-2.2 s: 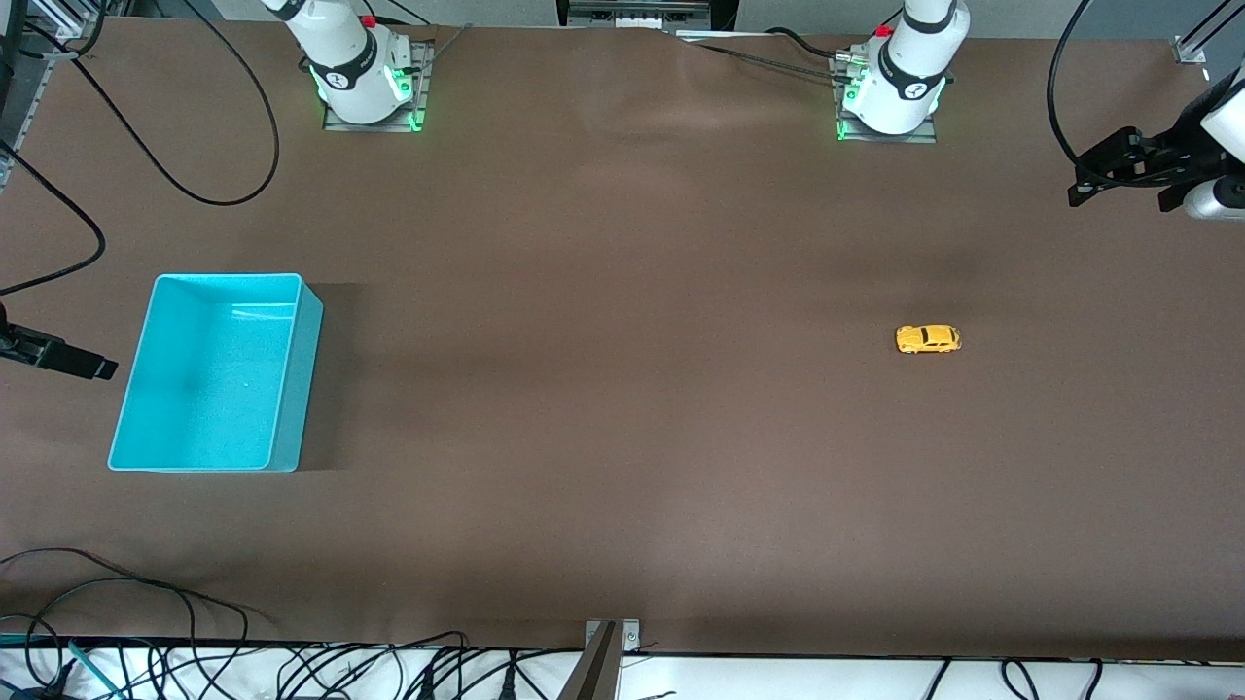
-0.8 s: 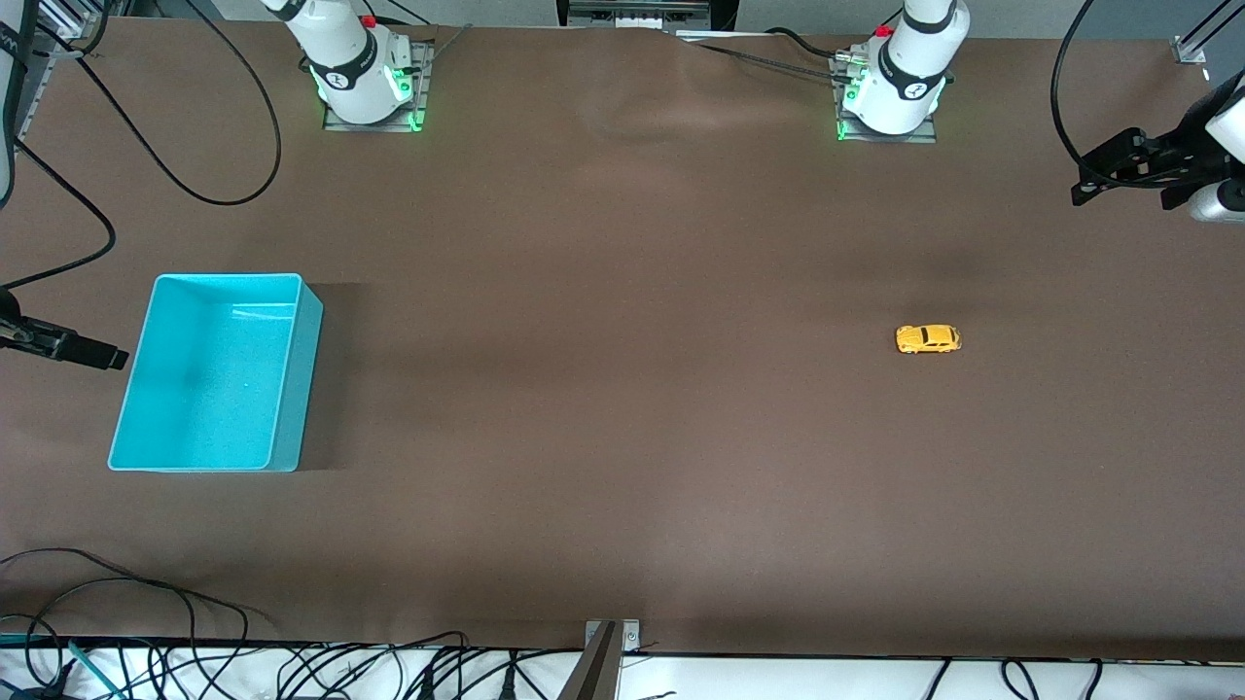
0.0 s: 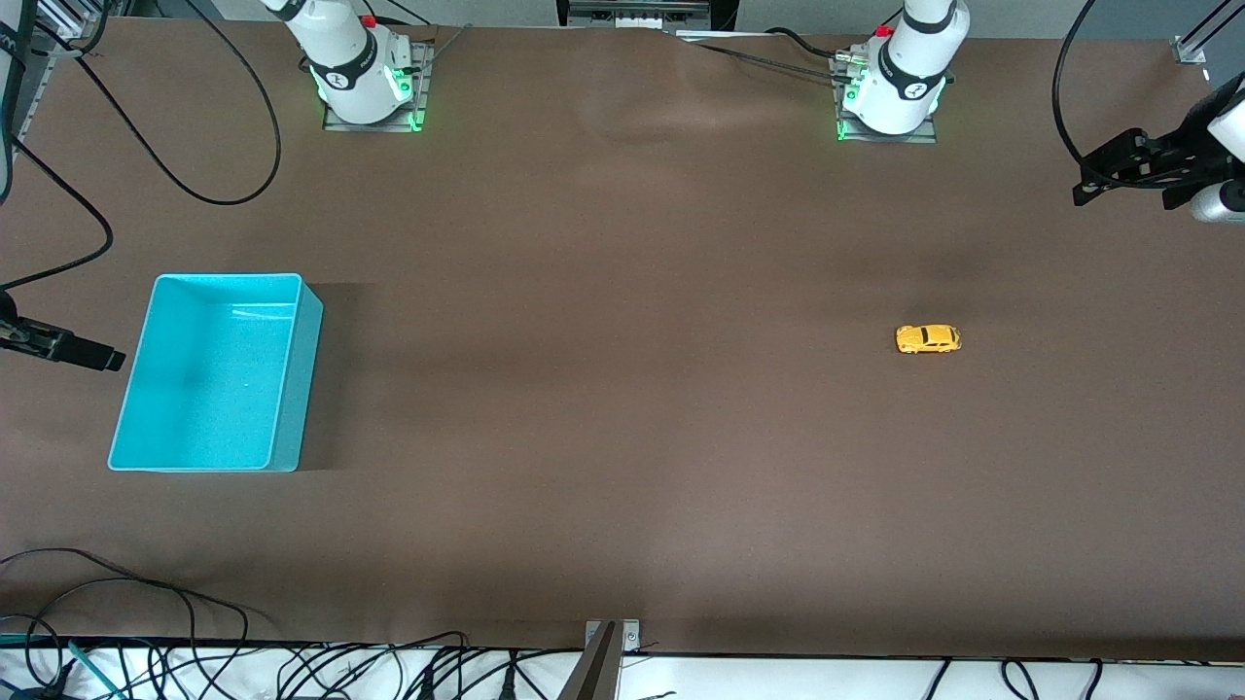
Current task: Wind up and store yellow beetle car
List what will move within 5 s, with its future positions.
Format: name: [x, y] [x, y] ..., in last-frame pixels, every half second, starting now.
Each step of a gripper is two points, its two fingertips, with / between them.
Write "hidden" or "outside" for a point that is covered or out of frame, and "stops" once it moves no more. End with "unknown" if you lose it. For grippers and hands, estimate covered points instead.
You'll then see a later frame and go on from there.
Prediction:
robot's left gripper: [1079, 196]/[1161, 200] [1079, 196]/[1160, 200] [1079, 197]/[1160, 201] [1079, 196]/[1160, 201] [1079, 196]/[1160, 200] [1077, 196]/[1157, 200] [1066, 214]/[1143, 218] [1054, 231]/[1129, 234] [1028, 272]/[1097, 273] [990, 309]/[1052, 310] [957, 307]/[1013, 310]
robot's right gripper: [52, 343]/[120, 362] [55, 343]/[123, 361] [72, 347]/[141, 362] [82, 350]/[152, 363] stops

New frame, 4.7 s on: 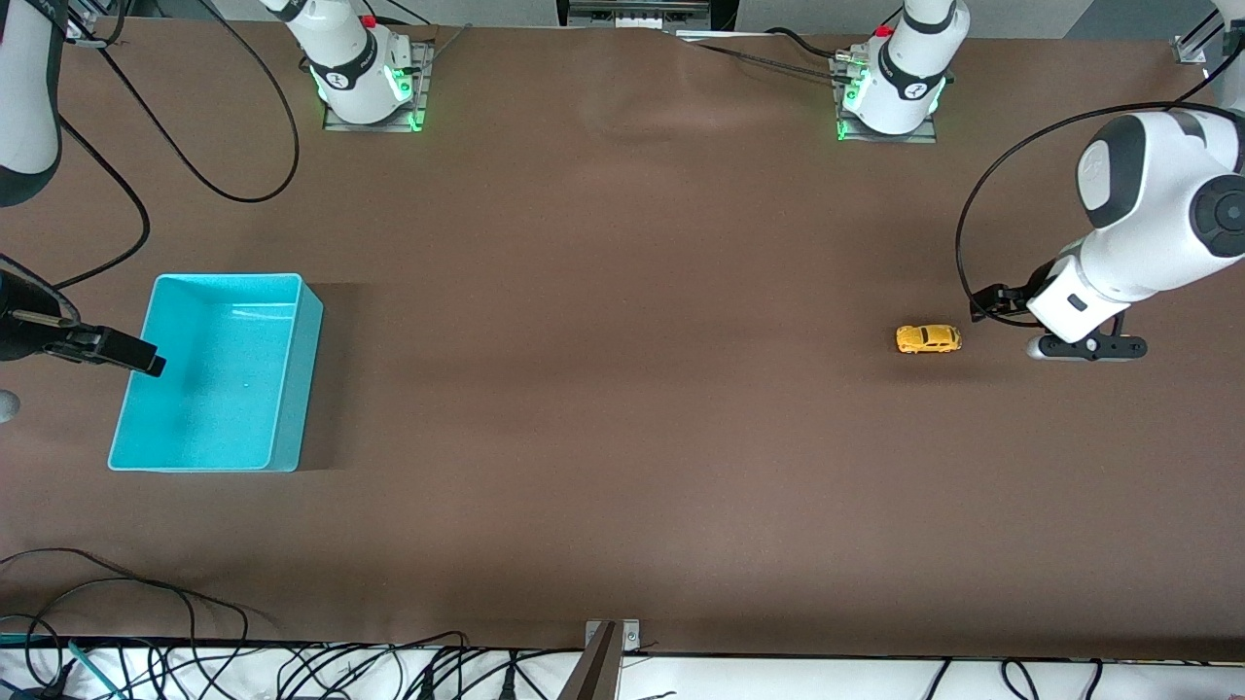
robot's left gripper: [974, 313]/[1033, 314] [949, 301]/[1004, 315] [940, 291]/[981, 327] [936, 302]/[958, 348] [933, 315]/[944, 363] [928, 319]/[935, 361] [929, 331]/[932, 353] [929, 331]/[932, 352] [920, 324]/[922, 345] [920, 321]/[922, 342] [942, 322]/[944, 344]

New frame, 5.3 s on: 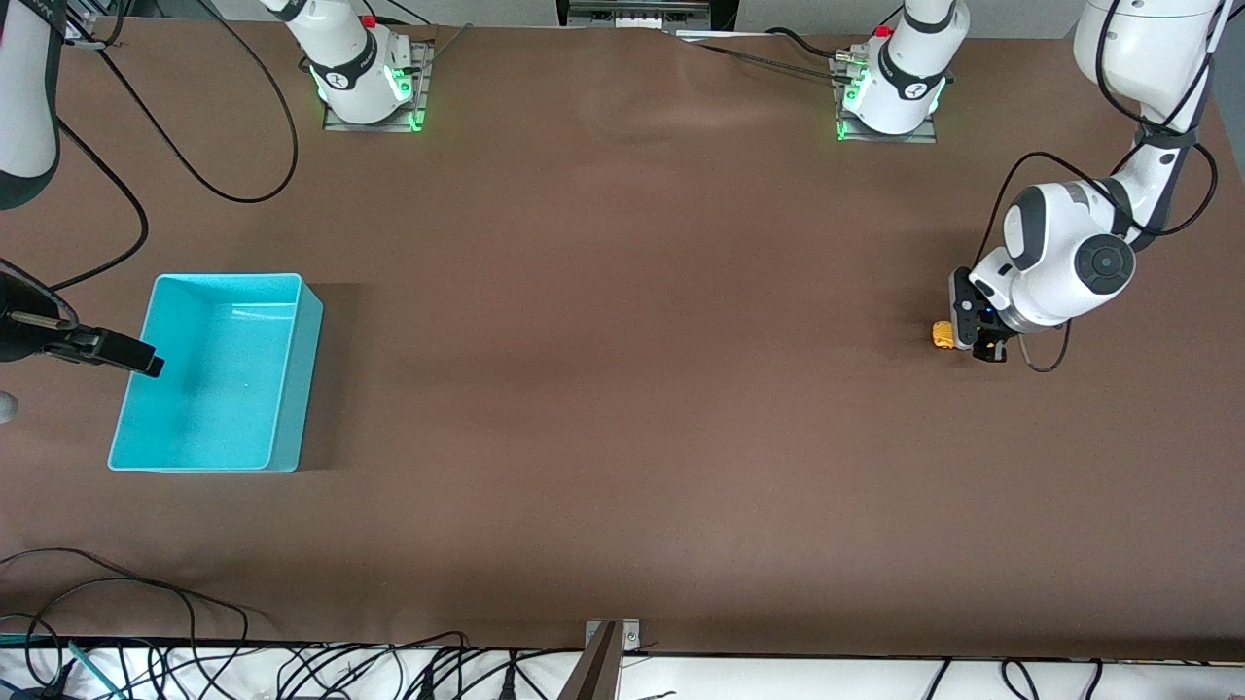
yellow toy beetle car: [963, 334] [992, 336] [1002, 336] [1003, 336] [1006, 336] [1006, 336] [963, 336] [799, 341] [558, 351] [382, 362] [354, 366]
robot's left gripper: [965, 324]/[967, 345] [999, 325]/[1002, 346] [1004, 325]/[1006, 347] [1004, 325]/[1007, 347] [1009, 326]/[1013, 347] [1007, 324]/[1011, 349] [1002, 312]/[1009, 358] [1004, 314]/[1012, 361] [1007, 318]/[1016, 364] [1051, 310]/[1067, 360] [1085, 292]/[1107, 344]
robot's right gripper: [86, 356]/[157, 368] [85, 356]/[156, 368] [85, 355]/[155, 368] [86, 355]/[156, 368] [96, 357]/[165, 370] [103, 359]/[172, 371] [107, 360]/[176, 372] [110, 360]/[179, 371] [111, 360]/[180, 371] [132, 357]/[201, 364] [207, 357]/[272, 340]

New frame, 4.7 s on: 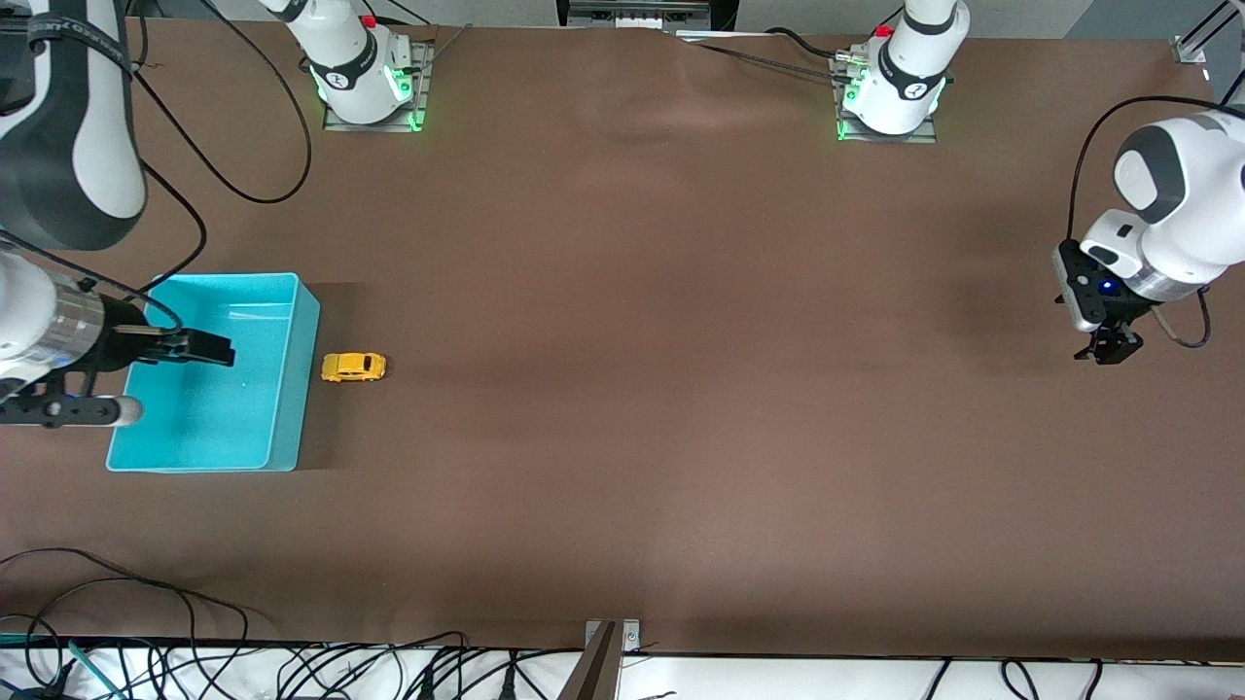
yellow toy beetle car: [354, 366] [354, 366] [354, 366] [354, 366] [354, 366] [354, 366] [354, 367] [349, 370] [335, 367] [287, 353] [217, 336]
robot's left gripper: [1064, 304]/[1082, 355] [1101, 274]/[1127, 328] [1134, 221]/[1183, 280] [1171, 153]/[1243, 209] [1133, 145]/[1214, 182] [1094, 149]/[1180, 166] [1065, 157]/[1149, 155] stops
robot's right gripper: [165, 356]/[234, 356] [238, 372]/[294, 338] [291, 405]/[321, 351] [326, 409]/[338, 354] [345, 404]/[353, 353] [350, 395]/[358, 346] [350, 385]/[356, 350] [351, 379]/[354, 359] [328, 375]/[335, 353] [268, 364]/[282, 343] [196, 338]/[212, 321]

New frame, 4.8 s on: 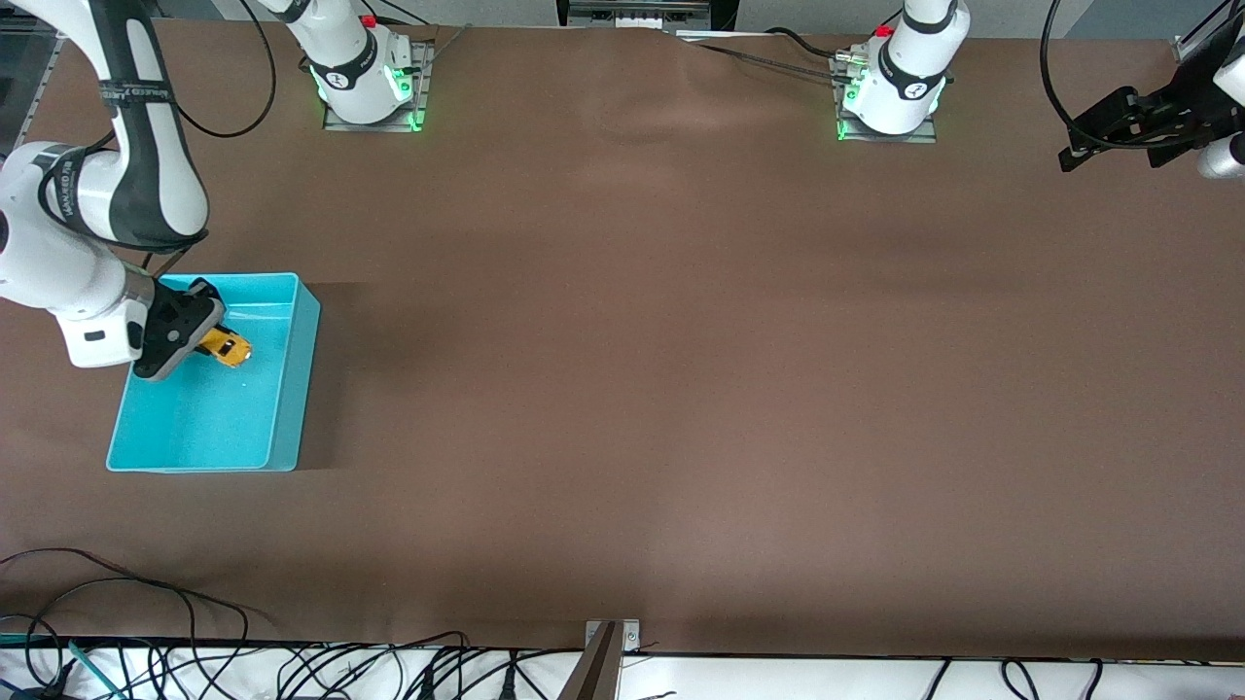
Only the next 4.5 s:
yellow toy beetle car: [224, 342] [204, 325] [212, 326] [220, 328] stops
robot's right gripper: [207, 349]/[223, 330] [193, 331]/[211, 315] [204, 331]/[221, 318] [213, 335]/[229, 322] [203, 350]/[233, 327] [144, 381]/[193, 340] [124, 377]/[188, 345] [151, 343]/[221, 334] [146, 326]/[220, 323] [161, 322]/[236, 325]

